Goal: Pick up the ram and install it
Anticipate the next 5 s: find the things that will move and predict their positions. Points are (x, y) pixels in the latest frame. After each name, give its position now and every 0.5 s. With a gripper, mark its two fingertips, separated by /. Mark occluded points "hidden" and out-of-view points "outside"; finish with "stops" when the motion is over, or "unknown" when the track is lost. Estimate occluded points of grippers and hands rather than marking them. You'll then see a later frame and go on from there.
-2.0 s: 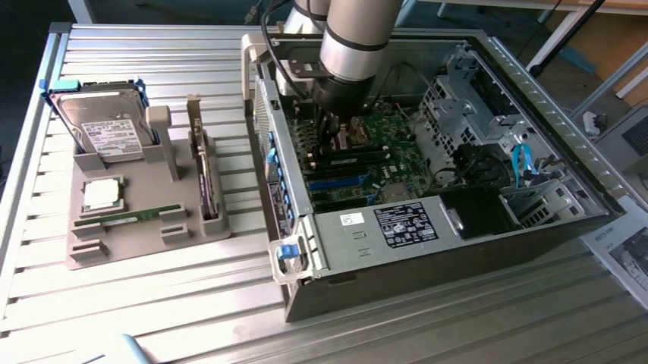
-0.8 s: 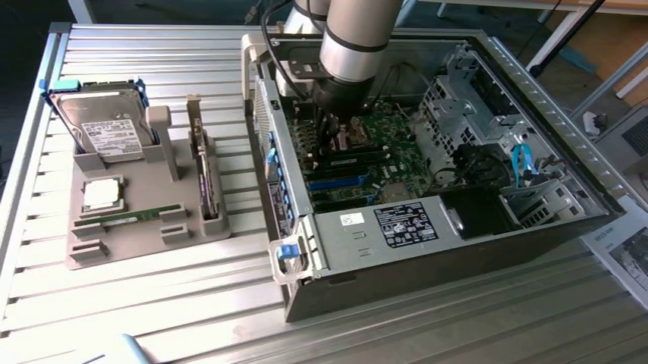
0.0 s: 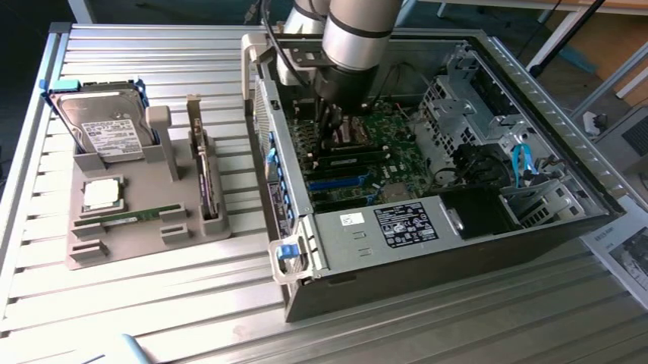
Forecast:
black robot gripper: (317, 152)/(321, 152) (317, 149)/(321, 149) (318, 146)/(322, 146) (324, 145)/(328, 145) (329, 145)/(334, 145) (336, 144)/(340, 144) (346, 144)/(350, 144) (358, 143)/(362, 143) (368, 142)/(372, 142) (377, 142)/(381, 142) (378, 140)/(382, 140)

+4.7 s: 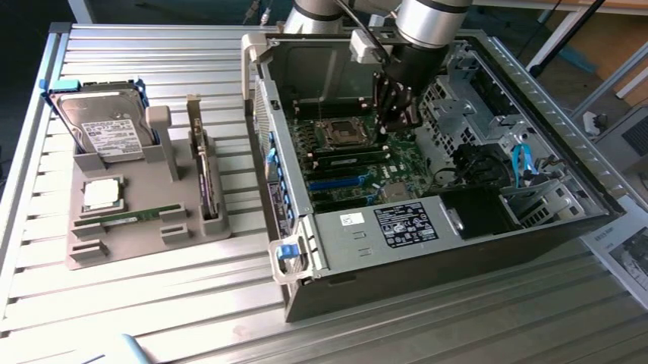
black robot gripper: (377, 142)/(381, 142) (379, 139)/(383, 139) (382, 134)/(386, 134) (386, 126)/(390, 126) (389, 122)/(393, 122) stops

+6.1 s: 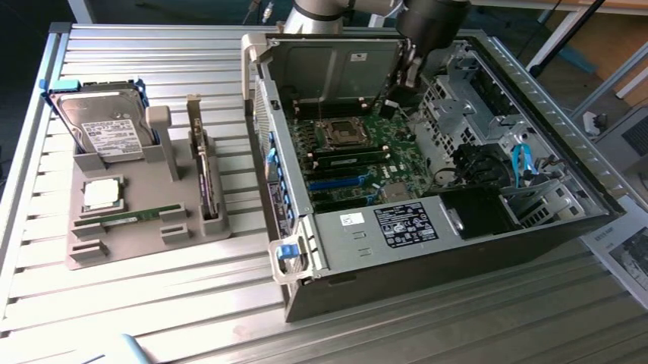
black robot gripper: (385, 116)/(387, 118) (383, 115)/(385, 117) (382, 113)/(382, 115) (381, 113)/(380, 115) (381, 112)/(379, 114) (379, 112)/(377, 113) stops

